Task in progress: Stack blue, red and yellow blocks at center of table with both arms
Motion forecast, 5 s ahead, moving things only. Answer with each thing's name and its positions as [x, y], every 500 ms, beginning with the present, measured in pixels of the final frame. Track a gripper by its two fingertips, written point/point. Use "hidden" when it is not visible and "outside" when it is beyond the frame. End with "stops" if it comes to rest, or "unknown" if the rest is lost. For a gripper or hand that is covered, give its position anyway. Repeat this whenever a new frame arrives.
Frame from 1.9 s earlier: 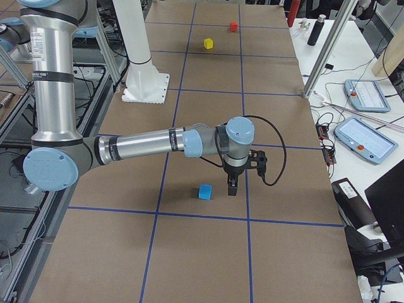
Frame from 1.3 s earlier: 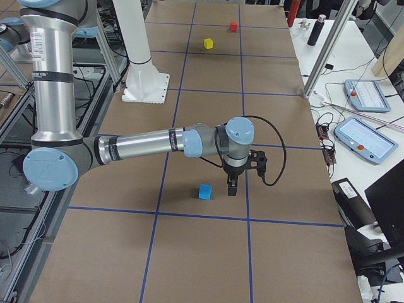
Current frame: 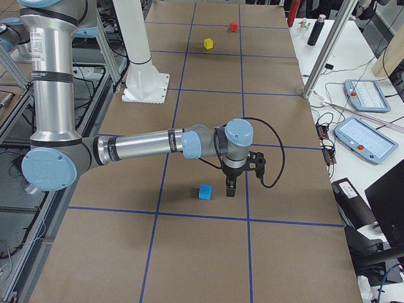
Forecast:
blue block: [205, 192] [205, 192] [205, 192] [205, 192] [205, 192] [205, 192] [205, 192] [205, 192] [205, 192] [207, 189] [217, 165]
robot's right gripper: [230, 174]/[229, 194] [229, 174]/[228, 195] [221, 173]/[222, 192] [212, 178]/[214, 197] [209, 177]/[210, 195] [208, 180]/[209, 198] [209, 183]/[208, 201] [207, 182]/[205, 199] [206, 185]/[204, 201] [208, 186]/[207, 196] [220, 162]/[220, 171]

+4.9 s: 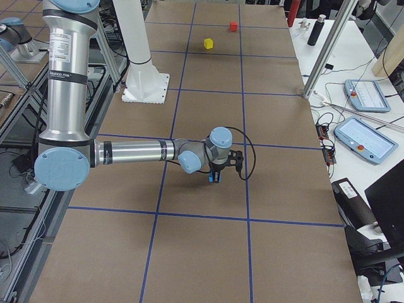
blue block: [215, 175] [223, 137] [230, 102] [228, 88] [227, 86] [226, 87] stops
robot's right gripper: [215, 171]/[215, 181] [231, 135]/[231, 143] [230, 98]/[230, 105] [229, 85]/[228, 91] [227, 84]/[226, 89] [227, 87]/[226, 93] stops

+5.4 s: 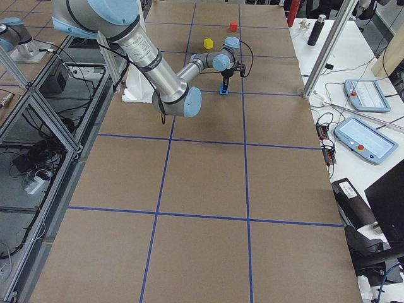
red block: [234, 26] [234, 26] [234, 26] [234, 26] [234, 26] [234, 26] [234, 26] [234, 27] [233, 32] [232, 43] [231, 54]
robot's left gripper: outside/[227, 1] outside/[227, 1] outside/[227, 2] [230, 5]/[230, 9] [232, 14]/[233, 20] [232, 18]/[233, 24] [233, 21]/[234, 27] [233, 24]/[233, 29] [235, 27]/[235, 30] [240, 32]/[241, 35] [233, 53]/[234, 57]
robot's right gripper: [224, 87]/[224, 93] [224, 86]/[224, 93] [226, 81]/[226, 91] [228, 82]/[228, 93] [227, 96]/[226, 109] [227, 102]/[225, 115] [226, 102]/[225, 115] [226, 103]/[225, 116] [226, 103]/[225, 116] [227, 116]/[227, 129] [229, 138]/[231, 153]

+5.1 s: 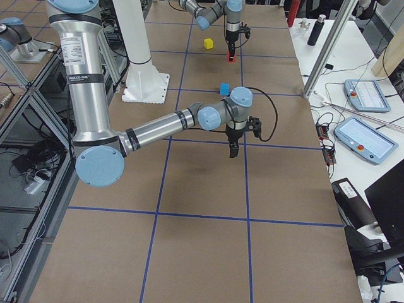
red block: [231, 57] [228, 73] [227, 78] [226, 81] stops
robot's left gripper: [231, 57]/[232, 61] [228, 73]/[228, 78] [227, 79]/[227, 84] [226, 80]/[226, 85] stops
robot's right gripper: [230, 141]/[232, 156] [232, 150]/[235, 166] stops

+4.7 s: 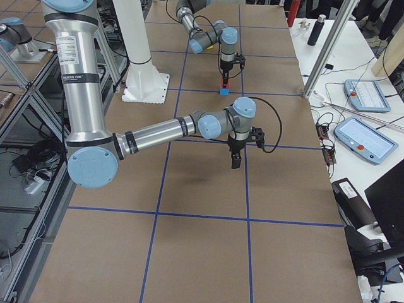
robot's left gripper: [225, 82]/[225, 87] [225, 82]/[225, 87] [225, 82]/[225, 87] [225, 82]/[225, 87] [225, 82]/[225, 87] [225, 82]/[225, 87] [225, 82]/[225, 87] [225, 82]/[225, 88] [226, 78]/[225, 88] [222, 60]/[221, 68] [211, 41]/[209, 48]

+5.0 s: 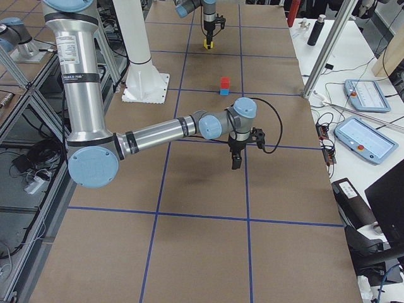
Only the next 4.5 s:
yellow block: [208, 44] [208, 44] [208, 44] [211, 46] [216, 49] [222, 56] [229, 66] [231, 73] [226, 75] [225, 76]
robot's left gripper: [211, 41]/[209, 48] [206, 36]/[208, 42] [207, 39]/[210, 45] [208, 41]/[211, 47] [212, 46]/[214, 49] [222, 54]/[224, 57] [233, 67]/[234, 72] [232, 71]/[233, 76] [227, 73]/[228, 79] [225, 74]/[225, 80]

